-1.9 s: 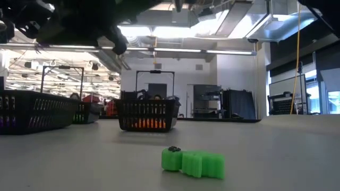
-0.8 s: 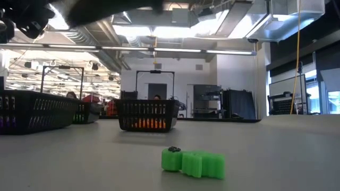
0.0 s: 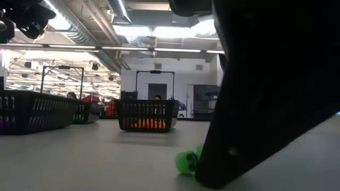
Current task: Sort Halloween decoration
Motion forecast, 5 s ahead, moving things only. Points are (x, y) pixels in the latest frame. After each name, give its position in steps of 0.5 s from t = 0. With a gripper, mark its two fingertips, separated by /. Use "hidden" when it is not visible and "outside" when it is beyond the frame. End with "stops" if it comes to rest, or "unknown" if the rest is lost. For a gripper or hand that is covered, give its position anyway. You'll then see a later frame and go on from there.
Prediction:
green skeleton toy: (203, 161) (205, 161) (100, 111) (81, 127) (78, 130) (78, 130) (77, 130) (76, 130) (76, 131) (74, 131) (69, 130)
black basket with orange decorations: (147, 115) (147, 115) (147, 115) (147, 115) (147, 115) (147, 115) (149, 115) (152, 116) (153, 116) stops
robot's left gripper: (52, 13)/outside (52, 14)/outside (56, 16)/(45, 2) (44, 12)/outside (49, 1)/outside (55, 6)/outside stops
robot's right gripper: outside/(216, 182) outside/(205, 185) (96, 69)/(104, 71) (92, 71)/(93, 73) (82, 86)/(84, 87) (69, 85)/(80, 88) (62, 108)/(76, 107) (77, 127)/(89, 122) (71, 129)/(83, 123) (64, 141)/(78, 135) (69, 135)/(75, 133)

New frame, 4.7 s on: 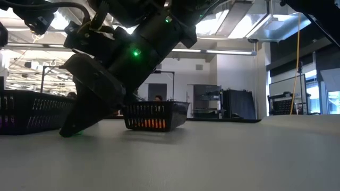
green skeleton toy: (73, 131) (66, 130) (58, 129) (51, 128) (51, 128) (49, 129) (48, 128) (49, 128) (60, 103) (70, 58) (67, 48)
robot's left gripper: (54, 6)/outside (54, 6)/outside (53, 5)/outside (53, 4)/outside (52, 4)/outside (52, 4)/outside (52, 4)/outside (52, 4)/outside (47, 2)/outside (48, 2)/outside (47, 17)/(32, 2)
robot's right gripper: (65, 142)/(77, 136) (70, 125)/(72, 125) (54, 114)/(63, 114) (49, 135)/(62, 133) (47, 135)/(58, 134) (42, 130)/(65, 131) (49, 126)/(65, 126) (46, 144)/(54, 143) (73, 100)/(76, 100) (77, 71)/(80, 72) (68, 34)/(71, 36)

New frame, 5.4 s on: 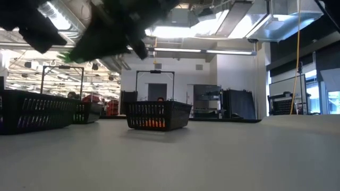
green skeleton toy: (70, 57) (100, 46) (103, 34) (103, 34) (103, 35) (103, 36) (96, 49) (90, 63) (84, 74) hidden hidden
robot's left gripper: (64, 42)/(55, 31) (84, 42)/(76, 31) (101, 40)/(91, 27) (99, 39)/(86, 24) (107, 44)/(98, 31) (101, 37)/(100, 35) (99, 43)/(99, 43) (96, 77)/(96, 76) (82, 73)/(83, 73) (91, 62)/(91, 57) (88, 1)/(88, 0)
robot's right gripper: (74, 57)/(77, 59) (108, 45)/(109, 47) (106, 36)/(107, 40) (105, 37)/(107, 40) (106, 38)/(107, 41) (106, 39)/(107, 42) (104, 32)/(111, 45) (103, 35)/(115, 53) (102, 34)/(114, 53) (106, 10)/(116, 32) outside/(178, 10)

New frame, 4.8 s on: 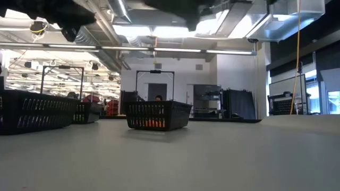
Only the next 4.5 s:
robot's left gripper: (95, 20)/(94, 17) outside outside outside (84, 14)/(84, 14) stops
robot's right gripper: outside/(141, 4) (224, 11)/(219, 25) (258, 12)/(257, 13) (297, 9)/(297, 9) (310, 13)/(310, 13) (290, 32)/(289, 32) (289, 33)/(289, 33) (285, 36)/(284, 36) stops

